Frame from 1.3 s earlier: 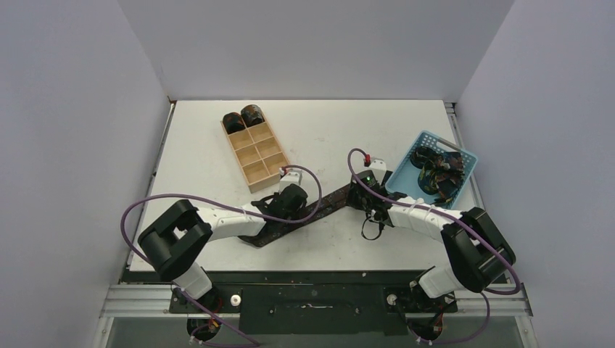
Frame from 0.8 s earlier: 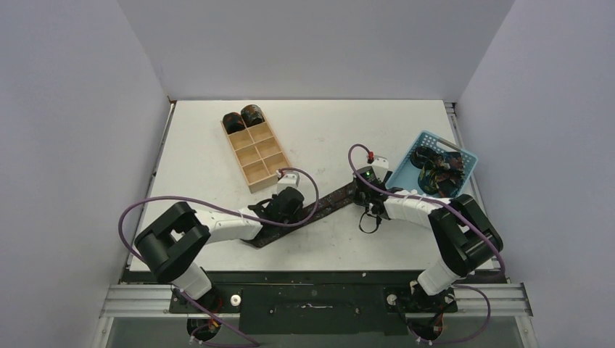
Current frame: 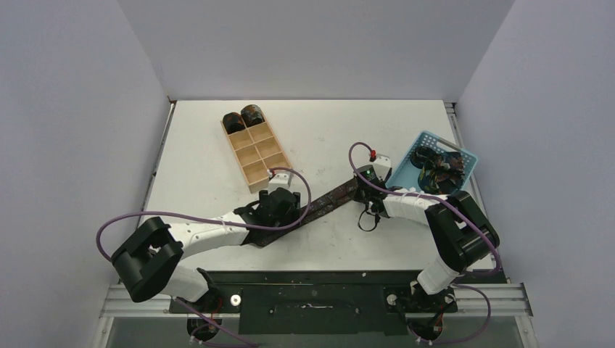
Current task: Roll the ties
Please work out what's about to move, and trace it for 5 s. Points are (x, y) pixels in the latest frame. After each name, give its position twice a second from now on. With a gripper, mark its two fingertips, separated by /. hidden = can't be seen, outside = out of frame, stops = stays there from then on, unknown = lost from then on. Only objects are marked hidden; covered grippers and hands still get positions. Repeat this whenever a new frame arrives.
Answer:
blue plastic basket of ties: (432, 175) (432, 175) (432, 175) (432, 175) (432, 175) (432, 175) (432, 175) (432, 175) (432, 175) (432, 175) (442, 165)
robot's left gripper: (280, 212)/(298, 214) (295, 212)/(307, 215) (300, 213)/(300, 213) (298, 222)/(298, 222) (287, 230)/(293, 232) (286, 223)/(301, 227) (275, 225)/(288, 226) (270, 223)/(283, 224) (269, 219)/(284, 219) (264, 222)/(278, 221) (263, 225)/(277, 223)
robot's right gripper: (360, 192)/(360, 192) (360, 192)/(360, 192) (360, 192)/(360, 192) (361, 191)/(361, 191) (361, 191)/(361, 192) (353, 171)/(364, 174) (362, 181)/(363, 181) (365, 186)/(372, 189) (379, 170)/(396, 177) (394, 203)/(406, 210) (408, 199)/(416, 206)

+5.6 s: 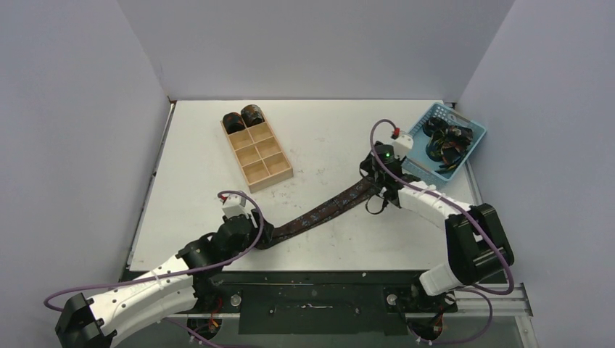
dark brown patterned tie: (335, 207) (335, 208) (350, 228) (353, 228) (366, 225) (381, 221) (379, 220) (372, 221) (368, 221) (366, 221) (362, 220)
robot's left gripper: (258, 229)/(272, 226) (257, 230)/(271, 228) (258, 233)/(272, 231) (256, 221)/(272, 219) (257, 227)/(273, 224) (256, 221)/(279, 218) (285, 200)/(312, 204) (281, 215)/(285, 216) (259, 227)/(275, 225) (243, 221)/(268, 215) (257, 217)/(276, 215)
robot's right gripper: (369, 160)/(380, 165) (369, 179)/(374, 182) (403, 207)/(410, 216) (356, 206)/(363, 208) (376, 213)/(383, 219) (367, 201)/(379, 205) (348, 217)/(358, 218) (350, 222)/(359, 223) stops

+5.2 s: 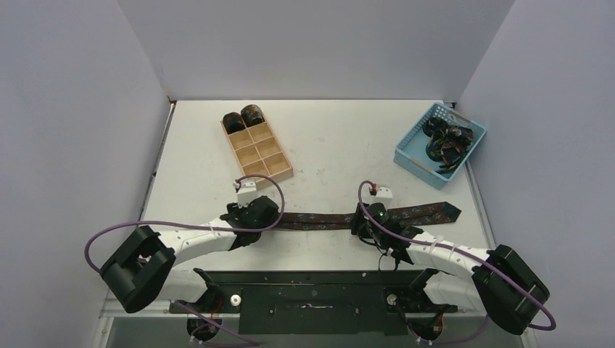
robot's left gripper: (246, 222)/(264, 218) (244, 226)/(258, 216) (234, 225)/(241, 215) (273, 209)/(273, 209) (244, 222)/(244, 222) (233, 213)/(233, 212) (248, 222)/(248, 222) (244, 223)/(244, 223) (252, 222)/(252, 222) (252, 225)/(252, 225) (245, 222)/(247, 221)
robot's right gripper: (351, 223)/(360, 224) (351, 223)/(359, 224) (351, 223)/(359, 224) (352, 223)/(359, 223) (352, 223)/(359, 223) (352, 223)/(360, 223) (351, 220)/(362, 220) (367, 211)/(383, 216) (390, 214)/(402, 226) (369, 201)/(381, 206) (326, 220)/(334, 218)

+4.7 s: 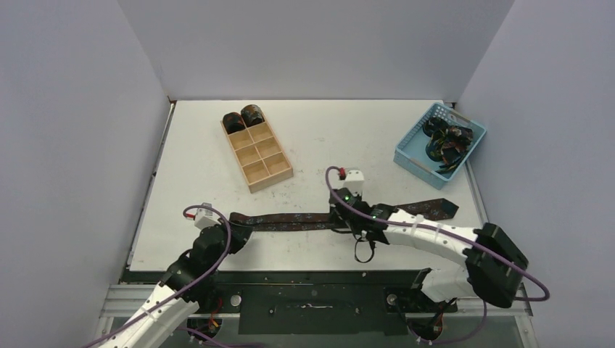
dark brown patterned tie: (350, 219) (350, 219) (350, 219) (350, 219) (350, 219) (351, 219) (354, 219) (363, 220) (372, 220) (379, 220) (378, 220)
robot's left gripper: (251, 229)/(251, 229) (237, 223)/(243, 218) (235, 225)/(243, 219) (235, 225)/(243, 219) (236, 226)/(244, 220) (234, 229)/(243, 222) (234, 228)/(242, 221) (238, 230)/(246, 223) (243, 230)/(251, 224) (244, 221)/(262, 211) (254, 215)/(269, 210)
robot's right gripper: (333, 211)/(342, 210) (325, 221)/(335, 218) (329, 219)/(330, 219) (326, 214)/(327, 214) (330, 225)/(331, 225) (328, 225)/(328, 225) (321, 223)/(331, 221) (349, 204)/(367, 208) (374, 202)/(389, 211) (373, 204)/(390, 211) (341, 208)/(358, 209)

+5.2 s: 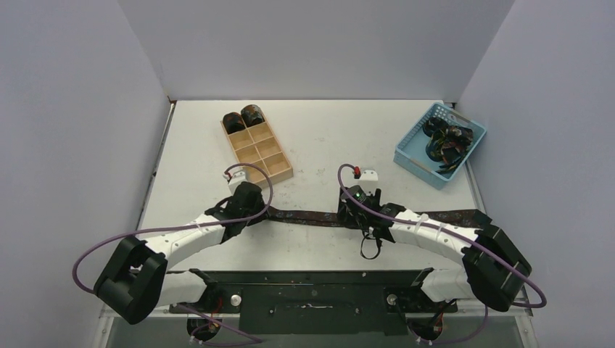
robot's left gripper: (258, 214)/(266, 211) (261, 219)/(261, 219) (251, 221)/(261, 215) (267, 211)/(267, 211) (259, 220)/(259, 220) (245, 212)/(257, 206) (236, 221)/(254, 206) (242, 221)/(260, 212) (246, 216)/(258, 210) (250, 214)/(260, 209) (257, 213)/(262, 209)
robot's right gripper: (342, 209)/(359, 210) (342, 213)/(358, 213) (340, 214)/(355, 213) (340, 214)/(355, 213) (339, 215)/(354, 214) (336, 201)/(357, 199) (306, 211)/(325, 206) (293, 217)/(303, 215) (278, 212)/(280, 212) stops

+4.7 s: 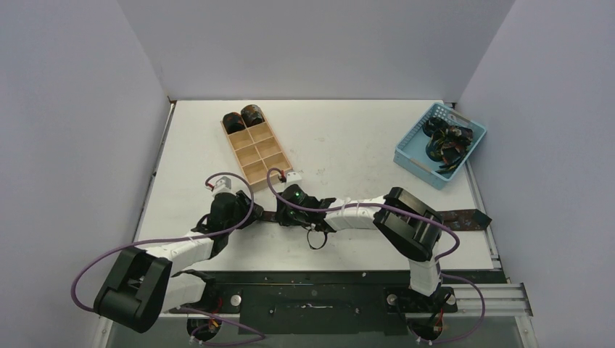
robot's left gripper: (254, 213)/(261, 209) (257, 213)/(262, 209) (259, 215)/(262, 212) (260, 214)/(260, 214) (255, 212)/(255, 212) (255, 214)/(255, 214) (254, 214)/(254, 214) (264, 217)/(264, 217) (256, 211)/(256, 211) (262, 208)/(262, 208) (275, 212)/(275, 212)
robot's right gripper: (276, 217)/(277, 216) (276, 215)/(277, 215) (276, 215)/(277, 215) (276, 215)/(277, 215) (276, 216)/(278, 216) (269, 213)/(270, 213) (266, 217)/(267, 217) (262, 216)/(262, 216) (270, 214)/(271, 214) (294, 200)/(296, 200) (333, 205)/(335, 205)

